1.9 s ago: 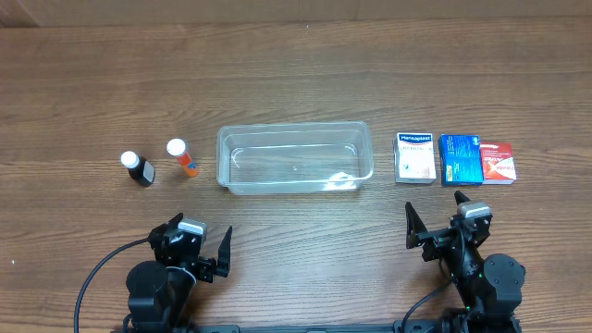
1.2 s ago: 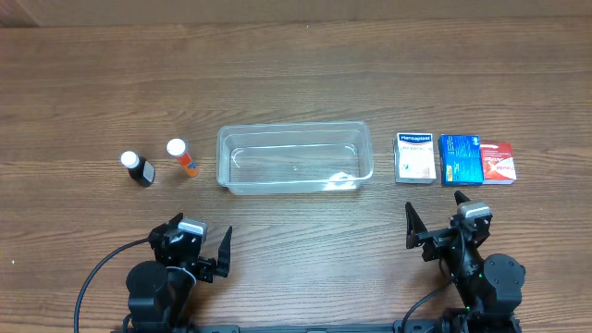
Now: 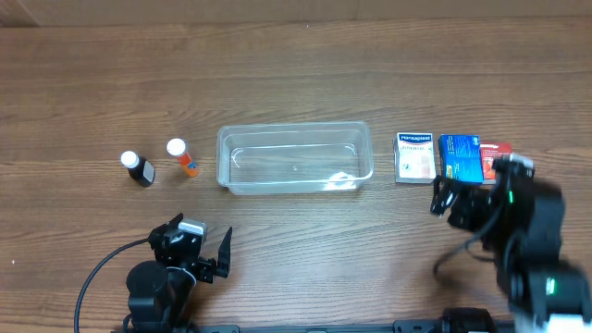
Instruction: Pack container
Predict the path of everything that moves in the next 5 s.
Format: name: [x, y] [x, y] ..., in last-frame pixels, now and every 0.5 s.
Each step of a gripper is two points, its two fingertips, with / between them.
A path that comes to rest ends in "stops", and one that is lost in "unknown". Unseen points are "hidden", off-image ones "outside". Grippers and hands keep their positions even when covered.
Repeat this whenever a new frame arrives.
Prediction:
white Hansaplast box: [414, 158] [414, 158] [414, 158] [416, 156] [415, 157] [414, 157] [413, 156] [412, 156] [414, 164] [405, 147] [343, 140]
robot's right gripper: [435, 179]/[486, 192] [424, 159]/[472, 171] [397, 155]/[440, 164] [392, 154]/[433, 161] [398, 137]/[443, 143] [392, 152]/[433, 158] [392, 149]/[431, 155] [392, 151]/[431, 157] [395, 158]/[427, 162] [399, 138]/[427, 141] [330, 137]/[356, 137]

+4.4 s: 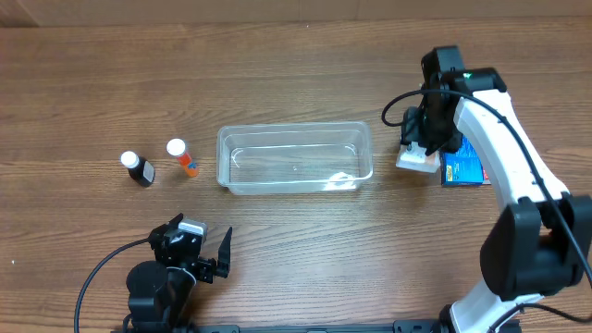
clear plastic container: [295, 157] [295, 157] [295, 157] [296, 156] [297, 156] [298, 156] [298, 156] [299, 157] [302, 158] [304, 159] [307, 161]
white Hansaplast box: [420, 149] [343, 137] [340, 151] [343, 155] [343, 156] [343, 156] [345, 156] [347, 157] [349, 158] stops
robot's right gripper: [404, 142]/[432, 146] [333, 137]/[360, 137] [329, 148]/[353, 148] [331, 159]/[360, 159] [333, 159]/[362, 157] [337, 145]/[354, 143] [328, 167]/[333, 166] [321, 169]/[325, 168] [333, 172]/[338, 171] [320, 154]/[329, 152] [325, 174]/[327, 173]

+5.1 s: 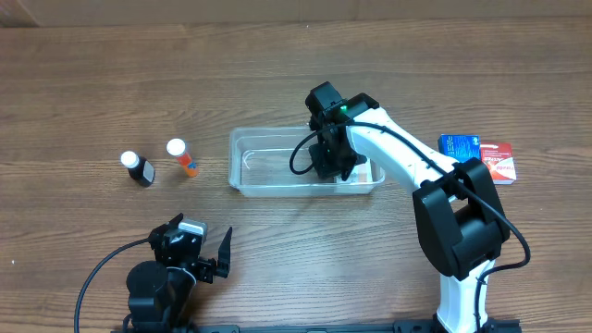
blue box: [461, 159] [461, 159] [461, 159] [461, 159] [472, 159] [462, 162] [457, 171] [402, 162] [348, 153] [328, 165] [327, 171]
robot's right gripper: [330, 174]/[332, 173] [314, 162]/[331, 156] [393, 102]/[438, 113] [441, 141]/[485, 155] [442, 151]/[486, 161] [439, 156]/[479, 166] [440, 166]/[471, 178] [390, 132]/[427, 133] [321, 158]/[352, 154] [307, 177]/[337, 171] [309, 180]/[340, 173]

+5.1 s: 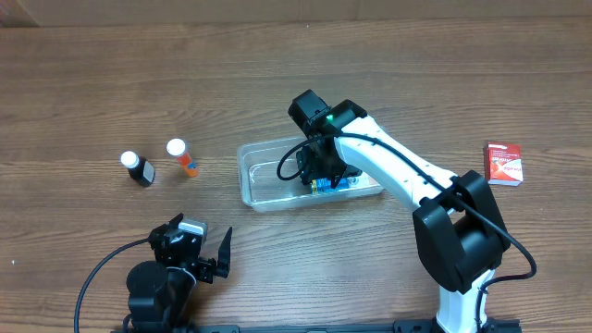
clear plastic container: [316, 168] [316, 168] [316, 168] [316, 168] [318, 168] [327, 166] [333, 166] stops
white Hansaplast box: [361, 165] [361, 165] [361, 165] [361, 165] [363, 164] [371, 164] [375, 164] stops
blue box: [327, 171] [325, 170] [325, 170] [325, 170] [327, 170] [335, 169] stops
robot's right gripper: [310, 180]/[342, 173] [312, 176]/[343, 170] [308, 164]/[317, 162] [299, 174]/[299, 174] [298, 181]/[298, 181] [314, 172]/[314, 172] [308, 159]/[319, 156] [424, 100]/[470, 112] [491, 133]/[543, 145] [483, 163]/[532, 168] [487, 165]/[523, 170]

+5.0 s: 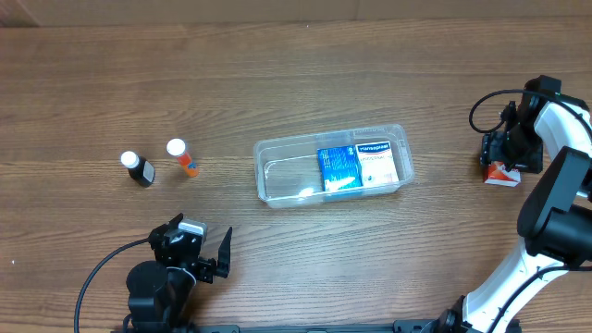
red box: [501, 165] [464, 154] [377, 130] [307, 170] stops
robot's left gripper: [184, 218]/[231, 230] [184, 218]/[231, 230] [184, 218]/[231, 230] [184, 218]/[231, 230] [184, 218]/[231, 230] [184, 218]/[231, 230] [184, 218]/[231, 230] [184, 218]/[231, 230] [180, 215]/[227, 223] [149, 145]/[203, 138] [159, 146]/[200, 140]
robot's right gripper: [487, 165]/[523, 170] [452, 149]/[476, 157] [357, 136]/[385, 134] [296, 173]/[319, 171] [289, 174]/[317, 173] [288, 175]/[323, 174] [297, 161]/[332, 160] [418, 97]/[467, 121] [428, 105]/[477, 131] stops

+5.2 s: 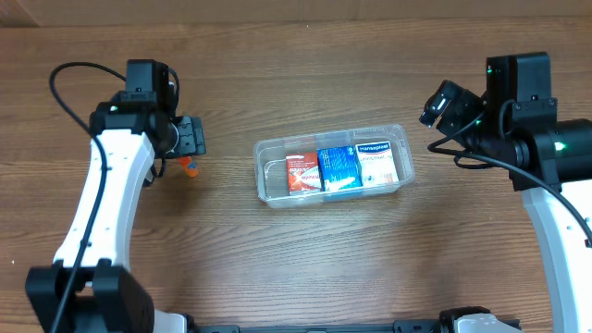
orange tube with white cap: [182, 157] [193, 149] [205, 140] [240, 140] [289, 153] [308, 163] [313, 174] [313, 173] [303, 164] [288, 158] [277, 154]
robot's left gripper: [157, 150]/[198, 144] [171, 157]/[195, 153] [176, 153]/[188, 151] [232, 134]/[244, 134] [302, 148]/[312, 152] [308, 162]/[317, 166] [309, 171]/[318, 176] [309, 163]/[317, 168] [310, 166]/[319, 171] [271, 139]/[280, 143] [272, 145]/[281, 148]

